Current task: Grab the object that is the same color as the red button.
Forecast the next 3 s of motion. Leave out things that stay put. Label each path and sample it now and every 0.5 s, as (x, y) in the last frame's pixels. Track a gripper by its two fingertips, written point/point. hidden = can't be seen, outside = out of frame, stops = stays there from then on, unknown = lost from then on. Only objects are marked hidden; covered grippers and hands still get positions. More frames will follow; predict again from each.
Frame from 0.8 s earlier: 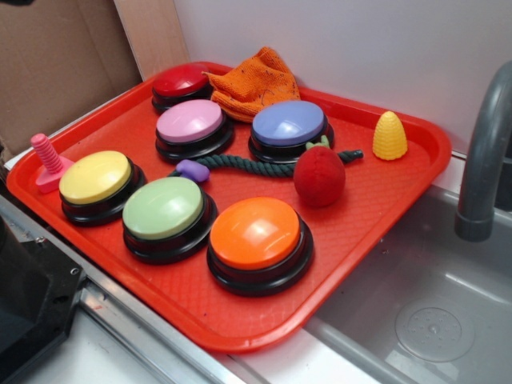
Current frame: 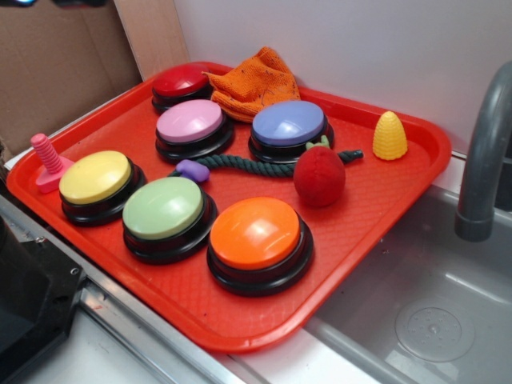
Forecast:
red plush strawberry: (319, 174) (319, 174) (319, 174) (319, 172) (318, 170) (246, 78) (203, 23)
robot's right gripper: (43, 16)/(98, 15) (152, 67)/(226, 47) (255, 137)/(327, 118) (285, 182)/(354, 173) (293, 190)/(353, 184) (270, 118)/(315, 120) (178, 21)/(213, 15)

